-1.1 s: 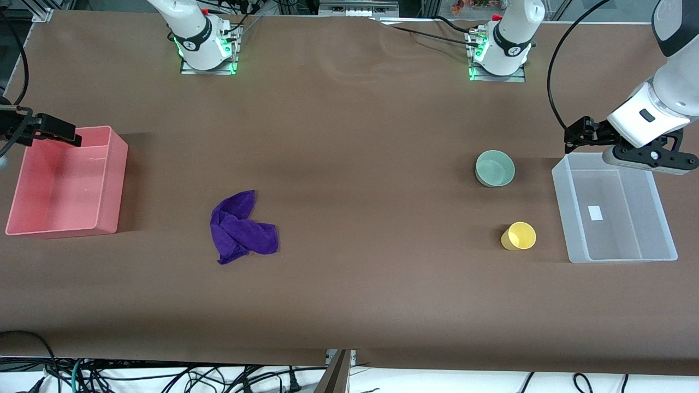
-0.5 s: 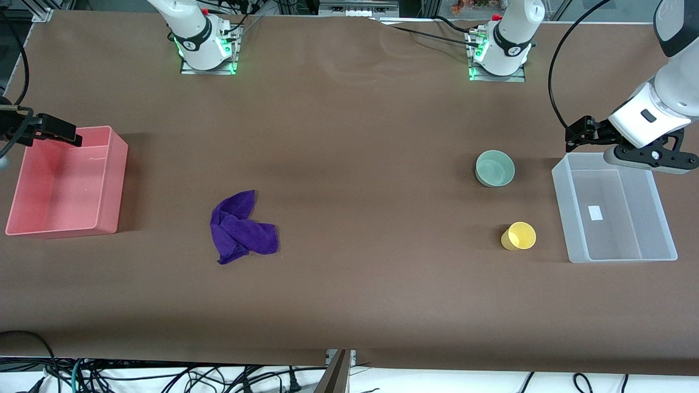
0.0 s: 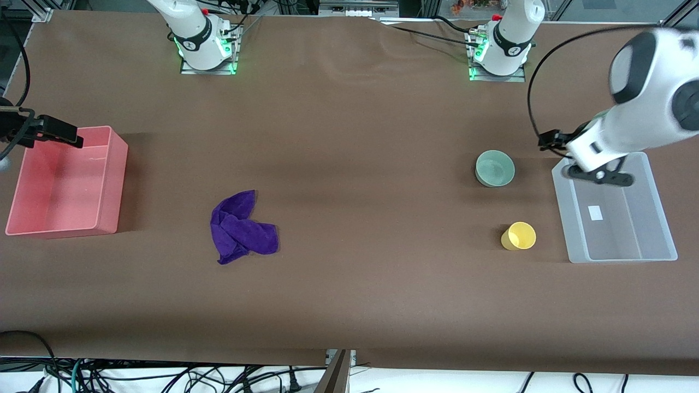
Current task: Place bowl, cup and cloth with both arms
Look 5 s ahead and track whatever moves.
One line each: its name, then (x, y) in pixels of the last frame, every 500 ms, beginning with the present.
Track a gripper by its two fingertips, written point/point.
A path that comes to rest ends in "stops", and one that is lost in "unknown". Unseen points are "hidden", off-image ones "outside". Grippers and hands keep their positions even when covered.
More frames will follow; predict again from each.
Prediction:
purple cloth: (241, 228) (241, 228) (241, 228) (242, 228) (232, 225) (152, 198) (72, 171) (66, 168) (80, 175) stops
green bowl: (495, 168) (495, 168) (495, 168) (498, 170) (512, 168) (548, 182) (584, 196) hidden hidden hidden hidden
robot's left gripper: (544, 147)/(580, 153) (510, 171)/(540, 176) (501, 178)/(522, 188) (509, 183)/(512, 185) (533, 175)/(534, 176) (611, 184)/(612, 185) (615, 210)/(616, 211) (615, 208)/(634, 223) (544, 206)/(575, 221) (514, 232)/(543, 244) (526, 236)/(532, 239)
robot's right gripper: (35, 143)/(79, 143) (78, 184)/(118, 182) (179, 232)/(210, 225) (217, 229)/(244, 221) (225, 229)/(231, 227) (145, 209)/(148, 208) (28, 162)/(30, 161) (45, 159)/(48, 158) (26, 171)/(43, 164) (32, 178)/(70, 167) (12, 173)/(56, 159)

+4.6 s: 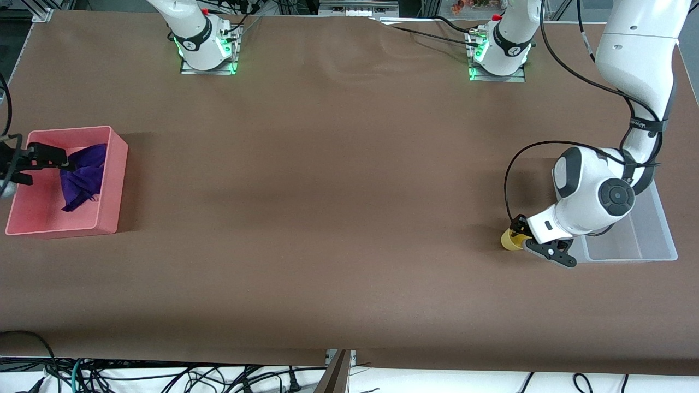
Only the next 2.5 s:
yellow cup: (517, 237) (522, 234) (566, 207) (602, 188) (604, 190) (599, 195)
robot's left gripper: (515, 233)/(538, 243) (532, 238)/(534, 239) (570, 211)/(571, 211) (632, 189)/(633, 190) (611, 197)/(617, 202) (602, 185)/(631, 196)
robot's right gripper: (33, 179)/(72, 167) (10, 172)/(57, 158) (31, 159)/(77, 153) (32, 146)/(77, 140) (36, 137)/(81, 132) (38, 140)/(82, 135)

